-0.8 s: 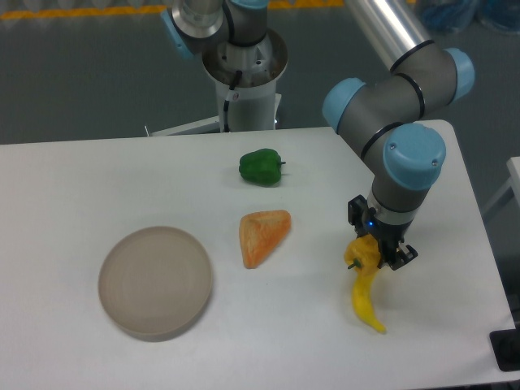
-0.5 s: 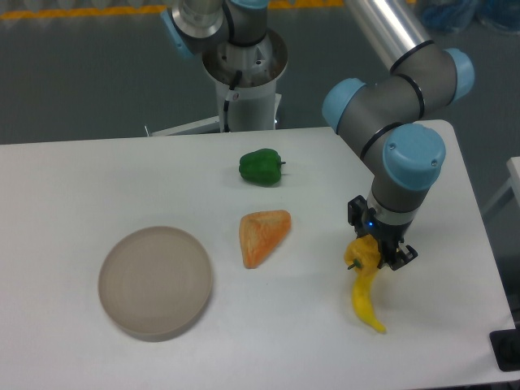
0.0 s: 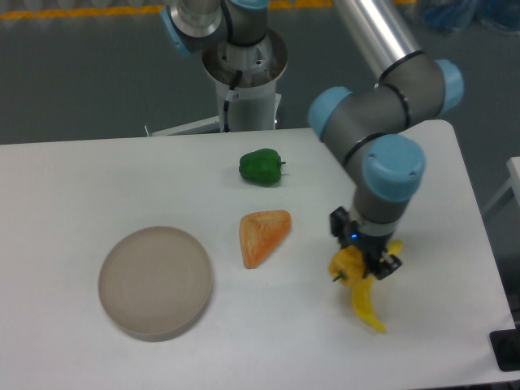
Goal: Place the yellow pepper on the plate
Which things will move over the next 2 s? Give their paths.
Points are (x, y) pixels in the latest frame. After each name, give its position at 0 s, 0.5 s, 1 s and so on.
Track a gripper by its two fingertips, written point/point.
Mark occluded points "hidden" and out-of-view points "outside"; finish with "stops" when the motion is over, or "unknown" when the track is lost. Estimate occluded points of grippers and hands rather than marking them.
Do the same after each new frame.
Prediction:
yellow pepper: (349, 265) (262, 265) (174, 266) (144, 267) (143, 267)
robot gripper: (344, 253)/(366, 273) (252, 254)/(276, 274) (159, 255)/(186, 276) (129, 255)/(159, 279) (175, 251)/(209, 278)

